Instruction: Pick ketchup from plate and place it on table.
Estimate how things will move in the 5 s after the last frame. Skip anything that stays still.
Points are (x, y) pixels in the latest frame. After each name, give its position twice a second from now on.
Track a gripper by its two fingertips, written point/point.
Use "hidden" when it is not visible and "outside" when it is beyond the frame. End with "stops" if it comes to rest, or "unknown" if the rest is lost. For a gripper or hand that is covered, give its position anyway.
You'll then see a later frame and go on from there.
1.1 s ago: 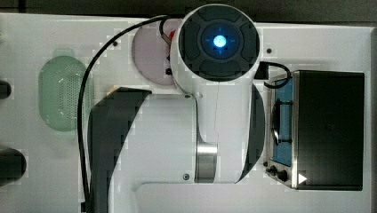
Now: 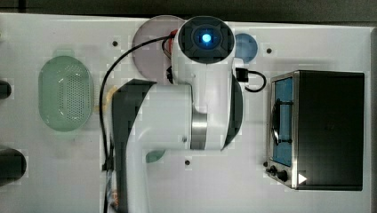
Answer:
red ketchup bottle: (178, 47) (178, 47) hidden hidden hidden hidden hidden hidden hidden hidden (201, 115)
gripper: (204, 109)/(180, 85) (201, 101)/(178, 82) (195, 80)/(169, 70) (193, 72)/(169, 67) (196, 57)/(172, 54) (191, 54)/(170, 52) (188, 50)/(171, 49) (189, 60)/(170, 58) (204, 69)/(180, 65) (215, 101)/(193, 95) (210, 130)/(193, 124)

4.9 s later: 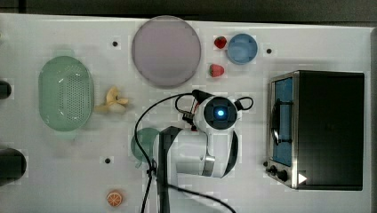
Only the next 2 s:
gripper: (213, 125)/(195, 119) (207, 130)/(190, 125) (210, 122)/(186, 115) (218, 109)/(192, 89) (217, 112)/(189, 82)

